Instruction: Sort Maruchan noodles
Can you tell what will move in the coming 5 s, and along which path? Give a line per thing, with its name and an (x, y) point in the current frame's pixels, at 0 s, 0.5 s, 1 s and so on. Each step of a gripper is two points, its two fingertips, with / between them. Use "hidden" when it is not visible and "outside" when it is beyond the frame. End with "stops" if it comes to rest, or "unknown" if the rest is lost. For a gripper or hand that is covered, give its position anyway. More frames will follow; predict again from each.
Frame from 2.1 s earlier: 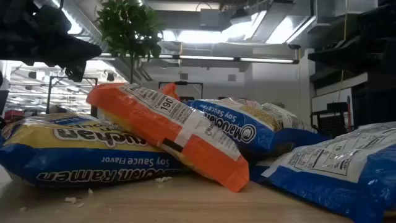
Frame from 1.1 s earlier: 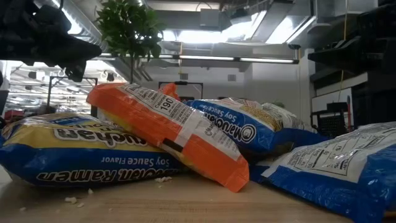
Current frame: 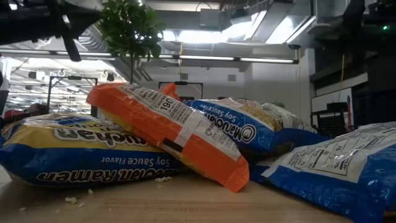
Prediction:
orange ramen packet: (148, 110) (148, 110) (148, 110) (148, 110) (148, 110) (148, 110) (147, 105) (142, 90) (171, 76) (197, 91) hidden
robot's left gripper: (101, 12)/(100, 10) outside outside outside (105, 2)/outside (105, 6)/outside (105, 9)/outside (105, 9)/outside (105, 10)/outside (106, 14)/(106, 5) (106, 15)/(106, 6)
robot's right gripper: (314, 36)/(314, 36) (318, 5)/(318, 5) outside outside (200, 49)/(188, 38) (180, 110)/(156, 88) (160, 124)/(143, 105) (148, 93)/(147, 92) (176, 62)/(176, 62) (202, 88)/(203, 88) (200, 102)/(202, 103)

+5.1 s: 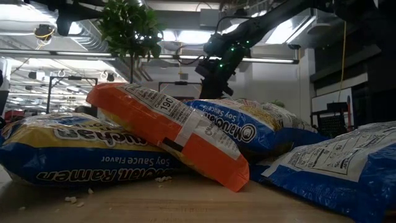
robot's left gripper: (105, 16)/(106, 7) (102, 41)/(105, 33) (105, 48)/(108, 41) (105, 48)/(108, 41) (93, 81)/(96, 74) (81, 125)/(84, 119) (75, 138)/(81, 131) (69, 145)/(77, 139) (69, 145)/(77, 139) (71, 143)/(78, 135) (80, 132)/(86, 123)
robot's right gripper: (200, 104)/(204, 105) (195, 78)/(199, 79) (194, 107)/(193, 105) (197, 124)/(195, 120) (173, 75)/(171, 76) (145, 97)/(132, 88) (131, 120)/(119, 104) (128, 138)/(115, 120) (112, 130)/(100, 109) (113, 139)/(102, 122) (109, 126)/(104, 120)

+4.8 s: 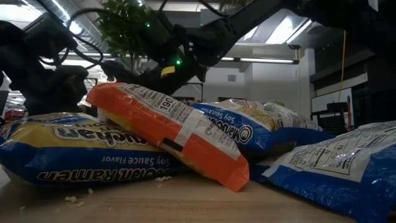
dark red ramen packet: hidden (108, 121) (94, 105) (75, 73) (43, 32) (17, 12) (0, 37) hidden hidden hidden hidden
robot's left gripper: (76, 139)/(82, 132) (85, 110)/(90, 102) (98, 60)/(100, 51) (104, 21)/(105, 10) outside outside outside outside outside outside (208, 62)/(212, 47)
robot's right gripper: (110, 131)/(106, 125) (108, 116)/(105, 109) (104, 97)/(102, 91) (88, 68)/(88, 62) (40, 21)/(40, 13) outside outside outside (268, 5)/(251, 15) (292, 76)/(283, 88) (283, 117)/(281, 121)

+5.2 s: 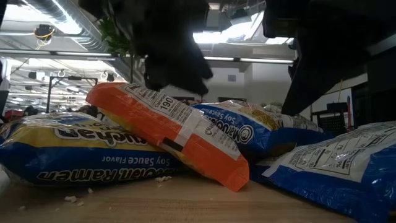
blue ramen packet: (256, 129) (261, 133) (264, 133) (262, 118) (260, 102) (291, 56) hidden hidden hidden hidden hidden
blue and yellow ramen packet: (87, 152) (87, 152) (85, 152) (75, 152) (65, 153) stops
orange ramen packet: (170, 133) (170, 133) (169, 133) (160, 133) (150, 133) stops
robot's left gripper: (209, 93)/(214, 79) (205, 127)/(211, 118) (203, 131)/(209, 123) (202, 139)/(208, 132) (207, 91)/(212, 78) (212, 17)/(216, 0) (211, 18)/(216, 3) (211, 22)/(216, 7) (212, 25)/(215, 10) (242, 54)/(245, 32) (269, 109)/(269, 108)
robot's right gripper: (281, 116)/(281, 121) (295, 109)/(297, 116) (280, 128)/(289, 140) (271, 132)/(274, 138) (270, 96)/(270, 97) (372, 22)/(372, 22) outside outside outside outside/(373, 11) outside/(366, 48)

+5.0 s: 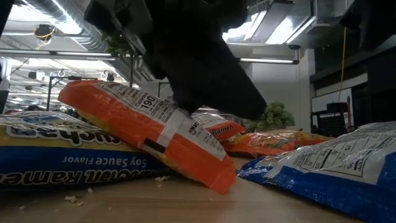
blue ramen packet: (345, 170) (344, 170) (341, 162) (340, 158) (334, 157) (325, 155) (316, 154) (329, 128) (357, 85) (384, 34) hidden
orange ramen packet: (150, 133) (147, 131) (157, 132) (165, 132) stops
robot's left gripper: (269, 109)/(269, 108) (267, 178)/(267, 178) (245, 185)/(245, 185) (241, 186)/(241, 186) (240, 186)/(240, 186) (240, 186)/(240, 186) (246, 179)/(246, 179) (254, 122)/(254, 122) (272, 47)/(272, 47) (274, 8)/(274, 8) (274, 11)/(274, 11)
robot's right gripper: outside/(366, 48) (355, 42)/(345, 63) (346, 73)/(336, 98) (366, 110)/(346, 124) outside/(349, 141) outside/(347, 165) (379, 177)/(361, 175) (338, 119)/(338, 119) (361, 30)/(361, 30) outside outside

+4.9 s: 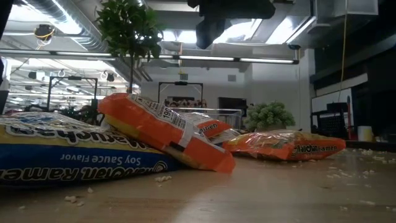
orange ramen packet: (165, 133) (165, 133) (165, 133) (165, 133) (165, 133) (165, 133) (165, 133) (165, 133) (165, 135) (171, 138) (181, 139)
robot's left gripper: (274, 11)/(274, 11) (274, 15)/(274, 15) (271, 14)/(271, 14) (269, 17)/(269, 17) (266, 16)/(266, 16) outside outside (134, 46)/(134, 45) (119, 108)/(119, 108) (112, 139)/(112, 139) (124, 130)/(124, 130)
robot's right gripper: outside outside outside outside outside (341, 10)/(329, 25) (226, 32)/(207, 39) (200, 81)/(183, 74) (182, 122)/(178, 105) (181, 128)/(178, 109) (184, 160)/(182, 130)

